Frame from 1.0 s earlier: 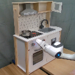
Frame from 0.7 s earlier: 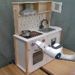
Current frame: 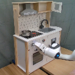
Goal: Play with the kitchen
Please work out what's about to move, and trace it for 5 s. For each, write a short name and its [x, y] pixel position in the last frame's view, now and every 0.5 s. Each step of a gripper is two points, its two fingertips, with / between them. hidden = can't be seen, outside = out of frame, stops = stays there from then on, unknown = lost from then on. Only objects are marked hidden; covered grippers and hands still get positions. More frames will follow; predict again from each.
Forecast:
gripper: [33, 45]/[36, 49] [32, 44]/[35, 48] [32, 42]/[34, 47] [33, 44]/[33, 44] [33, 44]/[33, 44] [33, 44]/[33, 44] [33, 44]/[33, 44] [33, 44]/[33, 44] [33, 44]/[33, 44] [33, 44]/[33, 44] [31, 45]/[35, 43]

